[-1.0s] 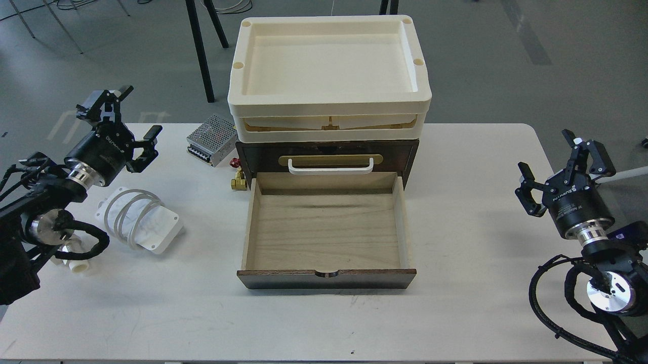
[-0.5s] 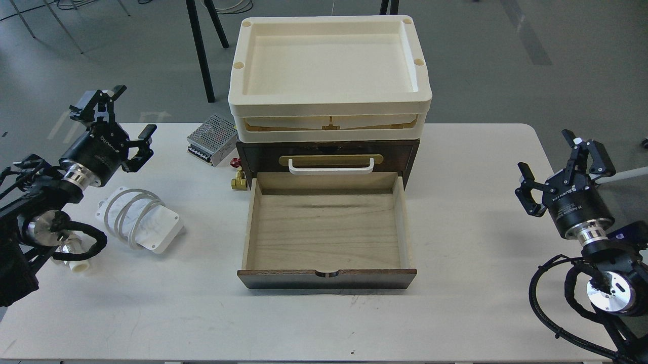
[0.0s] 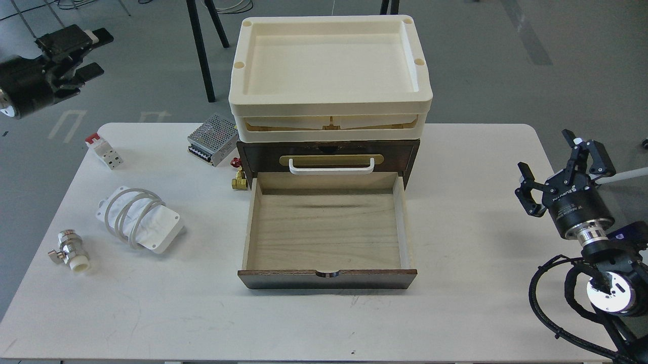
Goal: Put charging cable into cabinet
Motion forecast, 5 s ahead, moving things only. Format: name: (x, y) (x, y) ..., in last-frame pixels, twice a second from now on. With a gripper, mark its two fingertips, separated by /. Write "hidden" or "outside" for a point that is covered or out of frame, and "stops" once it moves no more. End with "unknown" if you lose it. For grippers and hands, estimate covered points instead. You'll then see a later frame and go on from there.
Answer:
white charger with coiled cable: (141, 220) (141, 220) (141, 220) (146, 218) (153, 214) (118, 164) hidden hidden (332, 146) (314, 186) (310, 207)
robot's left gripper: (108, 38)/(101, 70) (151, 138)/(116, 125) (141, 214)/(107, 202) (148, 218)/(120, 208) (136, 207)/(135, 207) (104, 164)/(103, 164) (10, 20)/(9, 20) outside (302, 68)/(301, 67) (302, 176)/(301, 175) (293, 192)/(292, 191)

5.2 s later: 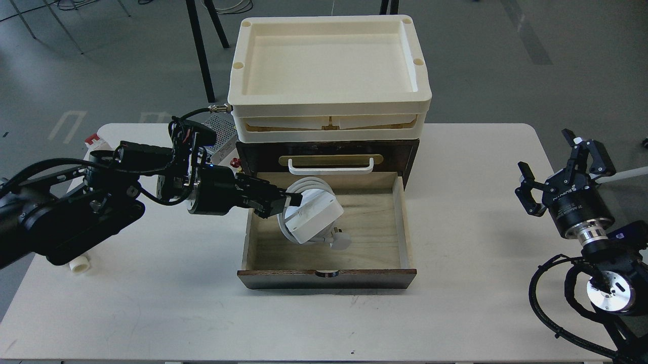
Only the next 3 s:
white charger with coiled cable: (311, 211) (318, 219) (325, 228) (334, 238) (338, 242) stops
robot's left gripper: (297, 196)/(296, 196) (304, 208)/(302, 207) (313, 210)/(295, 202) (307, 179)/(287, 175) (192, 127)/(181, 147) (140, 126)/(158, 156) unknown

